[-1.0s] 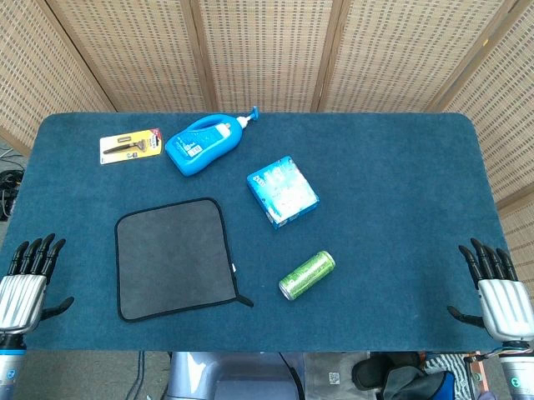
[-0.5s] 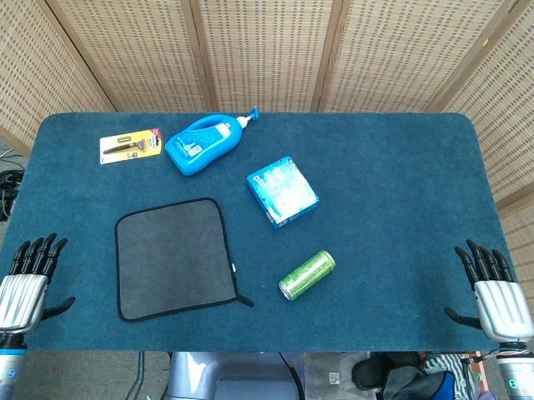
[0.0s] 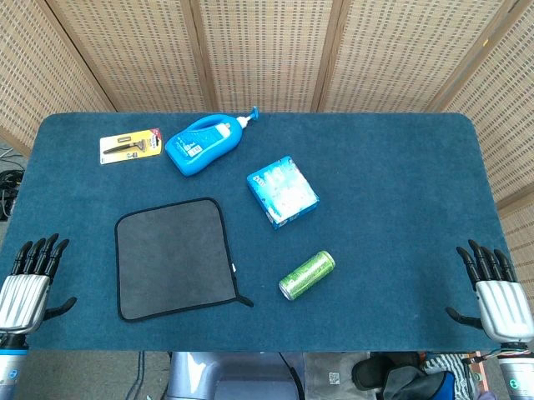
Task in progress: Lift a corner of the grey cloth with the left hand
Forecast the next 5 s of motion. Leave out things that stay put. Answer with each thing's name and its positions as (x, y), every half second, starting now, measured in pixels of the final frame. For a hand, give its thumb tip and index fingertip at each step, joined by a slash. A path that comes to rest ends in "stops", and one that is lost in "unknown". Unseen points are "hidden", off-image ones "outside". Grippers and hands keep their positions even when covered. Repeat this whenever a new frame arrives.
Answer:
left robot hand: (76, 298)/(68, 240) (88, 307)/(87, 252) (100, 319)/(108, 274) (106, 323)/(117, 284) (115, 323)/(127, 287) (121, 323)/(133, 288) (127, 321)/(138, 289) (129, 319)/(141, 291) (129, 317)/(138, 296) (129, 311)/(133, 302) (132, 299)/(133, 293)
right robot hand: (446, 308)/(457, 248) (447, 308)/(459, 247) (449, 307)/(462, 246) (450, 306)/(463, 245) (451, 305)/(466, 244) (453, 304)/(468, 243) (454, 303)/(471, 242) (455, 301)/(473, 241) stops

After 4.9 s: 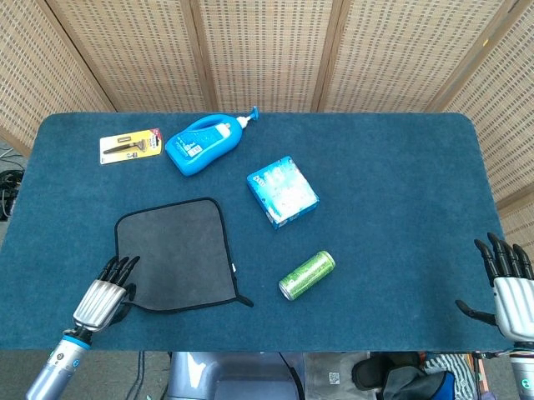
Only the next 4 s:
grey and green cloth: (175, 257) (177, 252) (182, 248) (186, 245) (189, 242) stops
left robot hand: (130, 305)/(132, 299) (139, 277)/(139, 271) (166, 248)/(168, 242) (183, 226)/(187, 220) (193, 217)/(197, 209) (199, 210)/(209, 190) (196, 206)/(209, 171) (155, 232)/(166, 190) (111, 287)/(117, 233)

